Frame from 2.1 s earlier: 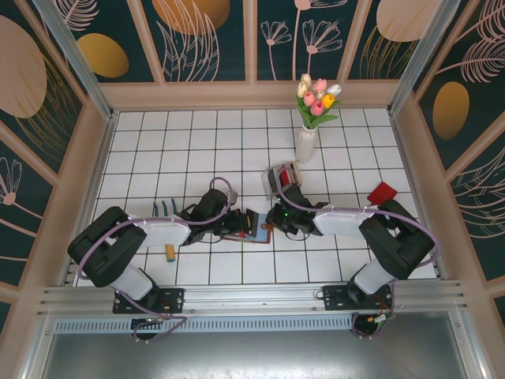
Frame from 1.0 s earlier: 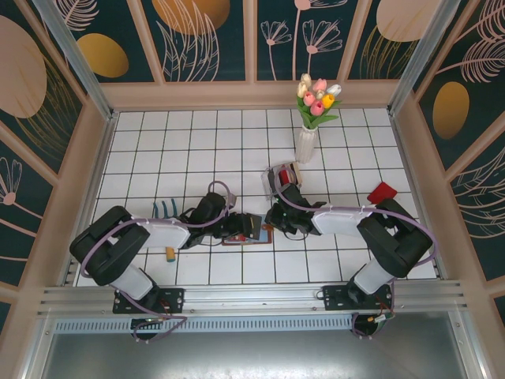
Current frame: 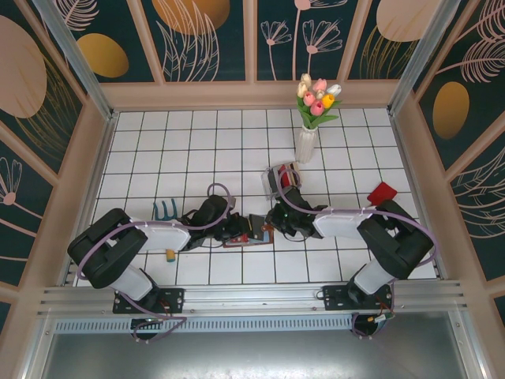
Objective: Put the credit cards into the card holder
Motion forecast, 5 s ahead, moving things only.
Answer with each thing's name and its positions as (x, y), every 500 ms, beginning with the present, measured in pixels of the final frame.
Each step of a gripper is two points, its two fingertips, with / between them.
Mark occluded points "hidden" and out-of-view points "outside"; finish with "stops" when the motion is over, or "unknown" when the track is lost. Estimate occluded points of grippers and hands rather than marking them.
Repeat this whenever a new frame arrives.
brown leather card holder: (249, 231) (249, 233) (246, 234) (244, 236) (244, 237) (243, 239) (244, 239) (252, 239) (254, 239) (248, 239) (238, 238)
black credit card: (256, 227) (256, 229) (254, 231) (254, 233) (255, 235) (255, 238) (255, 238) (264, 238) (266, 238) (259, 239) (249, 237)
robot's left gripper: (248, 228)/(250, 227) (251, 232)/(255, 230) (245, 232)/(248, 231) (245, 234)/(246, 234) (248, 238)/(249, 237) (240, 233)/(249, 229) (213, 225)/(226, 218) (213, 228)/(228, 222) (218, 231)/(231, 227) (220, 231)/(233, 227) (213, 217)/(227, 212)
robot's right gripper: (269, 220)/(272, 222) (269, 220)/(272, 222) (268, 222)/(271, 224) (266, 225)/(268, 226) (266, 227)/(267, 228) (271, 229)/(277, 232) (248, 227)/(251, 227) (263, 231)/(266, 232) (272, 231)/(278, 232) (275, 234)/(280, 236) (259, 209)/(269, 212)

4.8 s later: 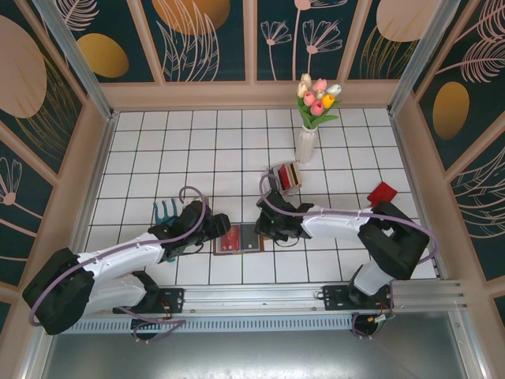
gold credit card with black stripe: (290, 174) (290, 174) hidden hidden hidden hidden hidden (279, 165) (269, 167) (258, 169) (254, 171)
robot's left gripper: (213, 226)/(227, 222) (224, 200)/(240, 194) (243, 191)/(260, 185) (245, 190)/(262, 185) (245, 190)/(262, 185) (245, 191)/(262, 186) (243, 190)/(261, 185) (239, 184)/(251, 178) (249, 171)/(251, 168) (242, 172)/(247, 168) (246, 173)/(248, 171)
robot's right gripper: (260, 229)/(265, 230) (288, 163)/(302, 167) (293, 173)/(307, 173) (294, 174)/(307, 173) (298, 170)/(307, 170) (301, 169)/(305, 169) (298, 166)/(299, 166) (281, 165)/(281, 165) (264, 171)/(264, 171) stops

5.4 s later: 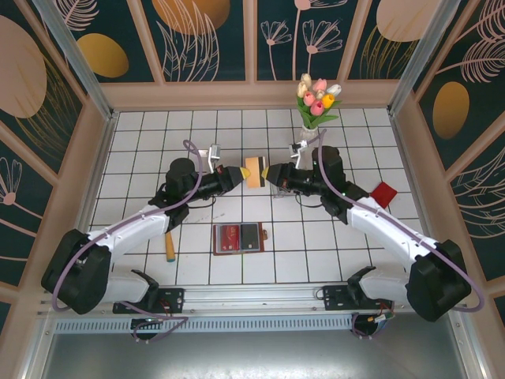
gold credit card with black stripe: (255, 172) (257, 177) (256, 184) (256, 196) (258, 212) (259, 227) (259, 227) (257, 227) (253, 226) (259, 227) (258, 227)
robot's left gripper: (248, 173)/(248, 173) (250, 179)/(250, 179) (248, 184)/(250, 183) (211, 217)/(226, 213) (205, 229)/(221, 225) (208, 233)/(223, 228) stops
robot's right gripper: (262, 173)/(264, 174) (261, 178)/(263, 179) (263, 180)/(263, 180) (248, 214)/(248, 214) (260, 221)/(261, 221) (264, 223)/(264, 223) (264, 223)/(265, 223) (259, 223)/(260, 223) (255, 221)/(255, 221) (262, 223)/(262, 223) (261, 223)/(262, 223)

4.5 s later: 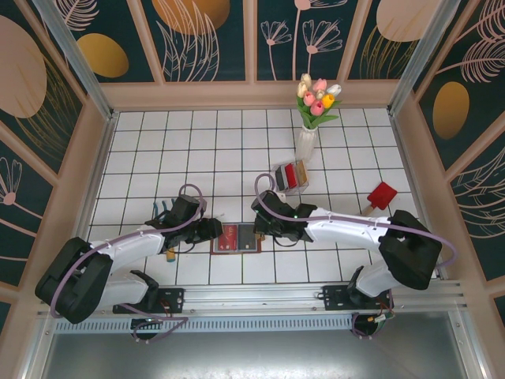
black credit card: (247, 237) (247, 237) (247, 237) (245, 236) (239, 234) (235, 234) hidden hidden hidden hidden hidden
gold credit card with black stripe: (259, 227) (258, 227) (258, 227) (256, 226) (247, 224) (239, 223) (239, 225) (242, 227) (241, 232) stops
robot's right gripper: (262, 222)/(262, 223) (261, 223)/(262, 223) (262, 224)/(263, 224) (259, 222)/(259, 223) (248, 218)/(248, 218) (246, 220)/(246, 220) (237, 222)/(238, 223) (244, 221)/(244, 221) (245, 230)/(246, 230) stops

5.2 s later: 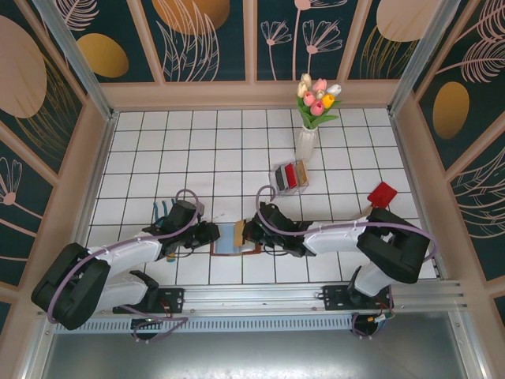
gold credit card with black stripe: (239, 233) (238, 234) (239, 237) (240, 236) (241, 236) (239, 235) (236, 235) (234, 235) (229, 238) stops
robot's right gripper: (245, 231)/(245, 231) (242, 232)/(243, 232) (244, 234)/(245, 234) (246, 234)/(246, 234) (247, 232)/(247, 232) (243, 233)/(244, 233) (241, 233)/(241, 233) (240, 234)/(240, 234) (235, 237)/(235, 237) (230, 236)/(232, 237) (233, 237)/(236, 237)

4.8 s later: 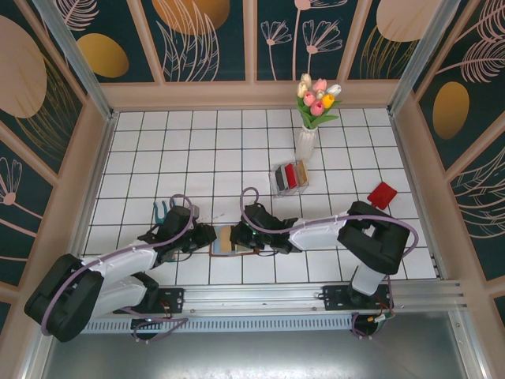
brown leather card holder: (234, 240) (234, 240) (234, 240) (233, 240) (232, 241) (230, 241) (228, 241) (231, 238) (235, 234) (242, 233) (248, 234)
robot's left gripper: (212, 236)/(216, 235) (211, 236)/(215, 235) (211, 237)/(215, 235) (211, 237)/(215, 235) (209, 237)/(214, 235) (201, 237)/(213, 232) (204, 238)/(214, 233) (213, 235)/(216, 234) (218, 220)/(219, 220) (238, 223)/(244, 222) (249, 224)/(260, 221)
robot's right gripper: (233, 237)/(236, 237) (231, 237)/(234, 238) (233, 237)/(238, 238) (233, 239)/(235, 239) (231, 237)/(235, 237) (246, 228)/(260, 229) (255, 234)/(259, 235) (260, 237)/(261, 237) (253, 233)/(254, 234) (258, 231)/(259, 231) (268, 224)/(269, 224)

